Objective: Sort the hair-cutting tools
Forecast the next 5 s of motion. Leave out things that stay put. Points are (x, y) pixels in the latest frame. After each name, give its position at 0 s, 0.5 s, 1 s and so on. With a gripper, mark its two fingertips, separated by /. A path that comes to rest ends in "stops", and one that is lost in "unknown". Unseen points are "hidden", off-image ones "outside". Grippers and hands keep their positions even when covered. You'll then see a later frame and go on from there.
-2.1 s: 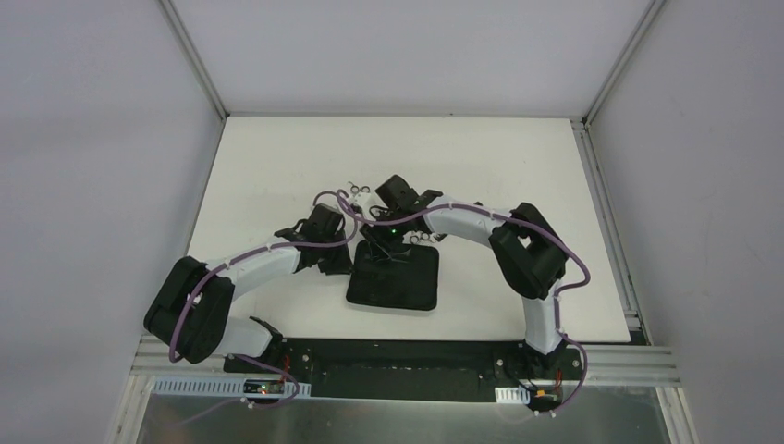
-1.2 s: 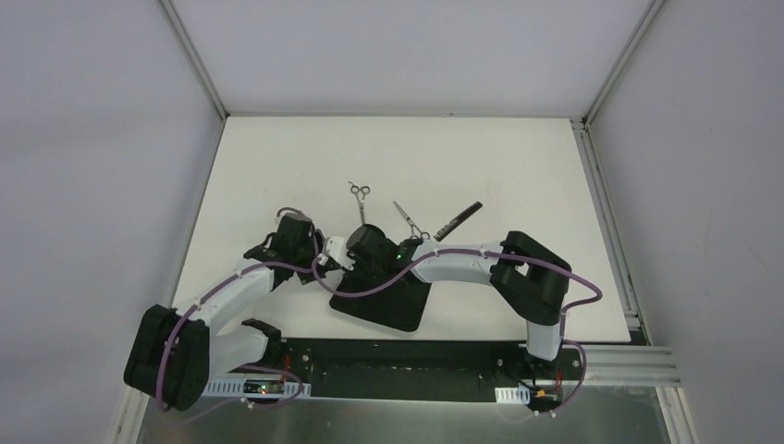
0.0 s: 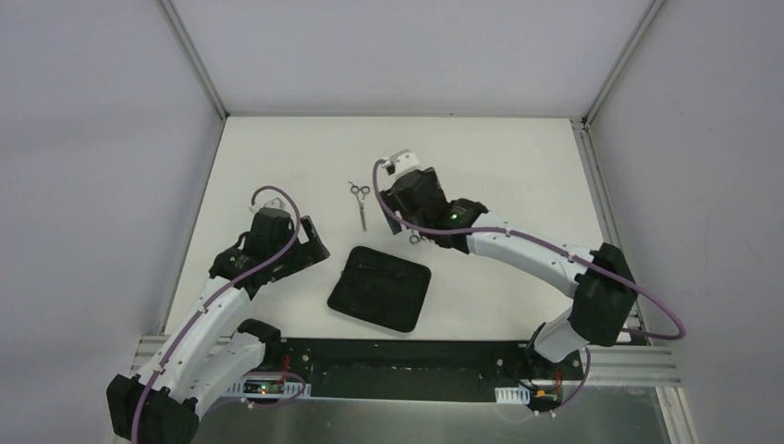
black tool case: (380, 289) (380, 289) (377, 292) (375, 295) (374, 298) (374, 279) (368, 259) (358, 249) (357, 250) (360, 254) (365, 256)
silver cutting scissors: (412, 224) (412, 224) (412, 224) (413, 224) (418, 223) (418, 224) (419, 224) (418, 224) (419, 228) (411, 248) (391, 281)
dark hair clip: (382, 271) (382, 271) (384, 274) (385, 277) (385, 280) (383, 261) (374, 241) (362, 232) (361, 233) (363, 235) hidden
robot's left gripper: (294, 267)/(327, 252) (320, 304)/(354, 288) (324, 300)/(329, 297) (319, 285)/(324, 284) (320, 284)/(324, 283) (318, 277)/(322, 275) (314, 262)/(317, 261) (305, 260)/(307, 259) (305, 261)/(307, 260) (308, 260)/(310, 260) (314, 259)/(316, 258)
robot's right gripper: (394, 214)/(424, 199) (436, 202)/(472, 205) (422, 222)/(451, 224) (405, 222)/(425, 222) (416, 227)/(422, 226) (423, 231)/(424, 230) (422, 227)/(428, 226) (421, 228)/(427, 227) (426, 231)/(426, 231) (417, 244)/(417, 244) (397, 285)/(397, 285)

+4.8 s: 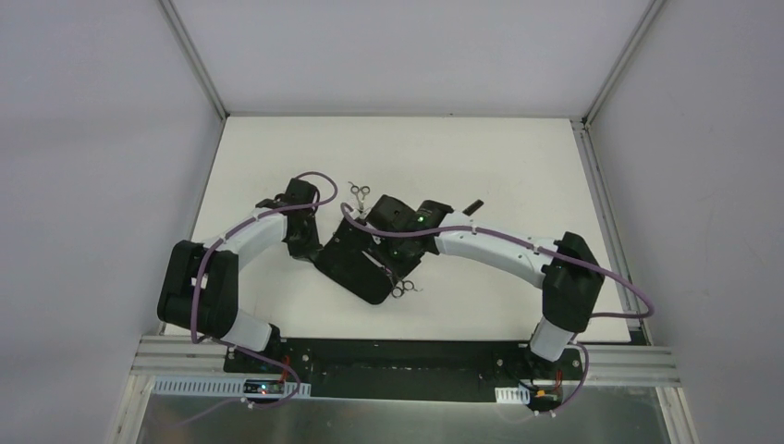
silver cutting scissors: (390, 275) (395, 293) (392, 302) (379, 293) (367, 287) (365, 286) (365, 286) (365, 286) (364, 284) (363, 279) (359, 276)
robot's right gripper: (398, 276)/(398, 276) (402, 296)/(402, 296) (402, 303)/(402, 303) (387, 293)/(387, 293) (378, 287)/(378, 287) (377, 287)/(377, 287) (377, 286)/(377, 286) (376, 286)/(376, 286) (373, 284)/(373, 284) (365, 277)/(365, 277) (362, 275)/(363, 274)

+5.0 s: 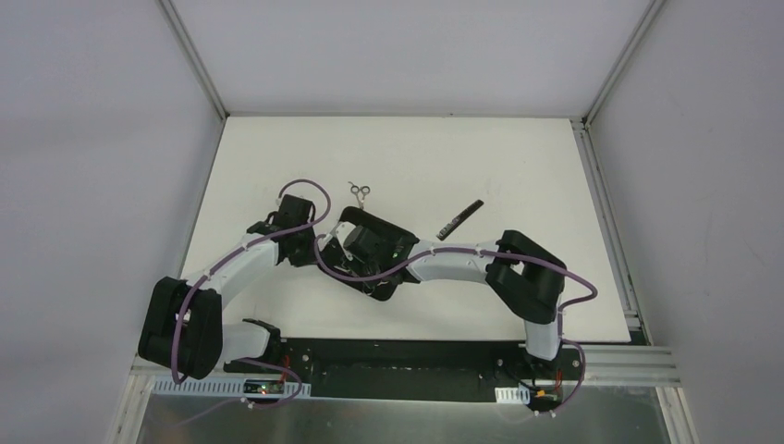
black tool case: (369, 254) (367, 253) (369, 254) (370, 254) (370, 253) (371, 253) (369, 250) (364, 249) (364, 249) (388, 254) (404, 255)
silver cutting scissors: (359, 276) (360, 277) (361, 279) (361, 280) (362, 279) (364, 278) hidden (366, 274) (366, 274) (395, 277) (414, 277)
dark hair clip: hidden hidden hidden hidden hidden hidden hidden (361, 232) (361, 232) (381, 236) (392, 238)
robot's left gripper: (318, 261)/(320, 260) (312, 266)/(324, 263) (319, 270)/(343, 258) (336, 288)/(349, 278) (341, 284)/(345, 282) (343, 284)/(346, 282) (343, 283)/(346, 281) (320, 259)/(346, 243) (316, 243)/(343, 233) (345, 261)/(368, 251) (344, 240)/(371, 227)
robot's right gripper: (362, 275)/(364, 273) (367, 270)/(384, 253) (378, 280)/(396, 266) (377, 286)/(397, 274) (376, 285)/(395, 274) (378, 282)/(397, 268) (381, 274)/(400, 259) (392, 259)/(415, 247) (415, 244)/(440, 243) (418, 243)/(443, 244) (427, 242)/(454, 242)

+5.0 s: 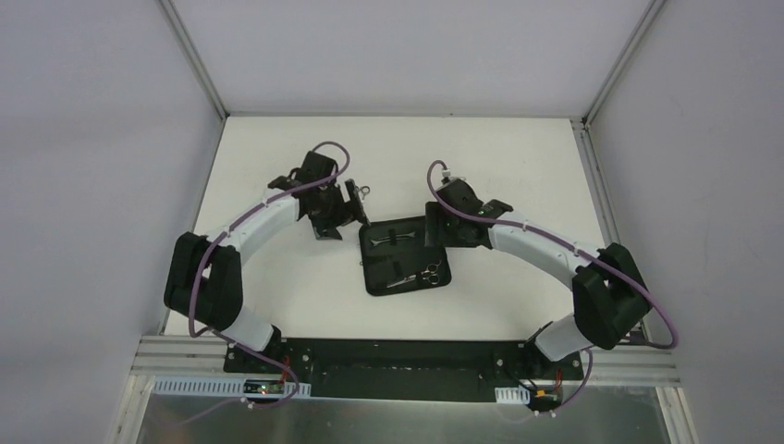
silver thinning shears: (360, 204) (360, 204) (358, 206) (349, 215) (311, 260) (312, 271) (312, 271) (312, 271) (312, 271) (308, 272) (316, 267)
robot's left gripper: (342, 236)/(369, 223) (341, 195)/(363, 194) (356, 197)/(370, 198) (347, 212)/(349, 212) (307, 264)/(308, 263) (304, 278)/(315, 255) (298, 243)/(335, 241) (317, 235)/(342, 261) (308, 260)/(321, 289) (311, 265)/(317, 278) (322, 265)/(324, 268)
robot's right gripper: (428, 241)/(454, 242) (449, 241)/(476, 244) (463, 251)/(491, 257) (462, 251)/(491, 256) (448, 250)/(476, 252) (444, 250)/(471, 251) stops

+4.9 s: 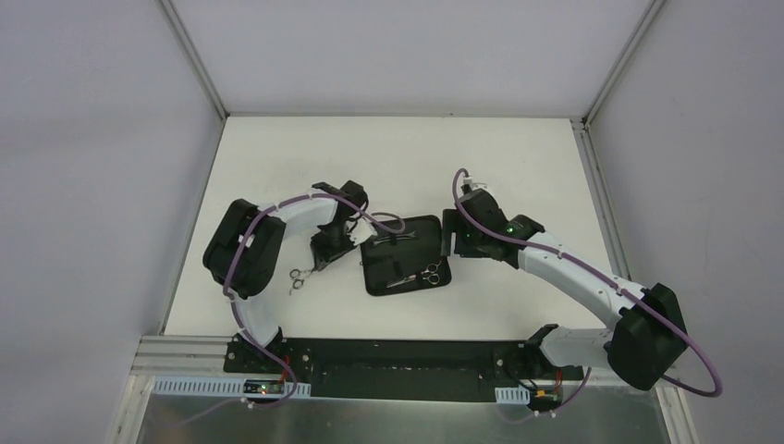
silver thinning shears: (312, 269) (338, 254) (352, 252) (362, 252) (371, 248) (383, 228) (383, 210) (382, 206) (382, 203) (376, 213) (364, 248)
robot's left gripper: (321, 265)/(322, 268) (344, 248)/(345, 250) (357, 248)/(359, 251) (366, 247)/(368, 249) (360, 233)/(373, 246) (341, 226)/(360, 222) (356, 212)/(364, 199) (362, 197)/(364, 188) (366, 195)/(366, 191) (359, 197)/(359, 196) (344, 236)/(345, 235)
robot's right gripper: (442, 248)/(470, 249) (435, 246)/(462, 249) (393, 225)/(412, 234) (372, 229)/(383, 236) (386, 230)/(386, 230) (412, 205)/(412, 205) (412, 193)/(412, 193) (410, 190)/(410, 190) (411, 184)/(411, 184) (416, 188)/(420, 196) (432, 227)/(446, 238)

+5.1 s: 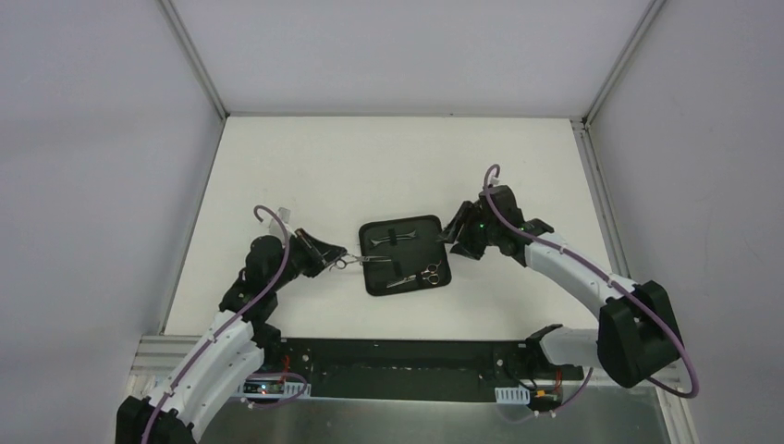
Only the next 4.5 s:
silver thinning shears: (360, 260) (361, 264) (361, 268) (365, 269) (365, 273) (361, 277) (363, 276) (373, 270) (381, 266) (383, 266)
robot's left gripper: (342, 248)/(343, 247) (341, 262)/(342, 261) (343, 259)/(344, 259) (349, 262)/(350, 261) (351, 262)/(352, 260) (341, 279)/(356, 263) (337, 278)/(356, 261) (345, 266)/(369, 253) (357, 265)/(387, 257) (360, 261)/(392, 263)
robot's right gripper: (437, 239)/(450, 248) (445, 258)/(453, 262) (446, 264)/(446, 264) (444, 263)/(444, 263) (444, 263)/(444, 263) (437, 262)/(437, 262) stops

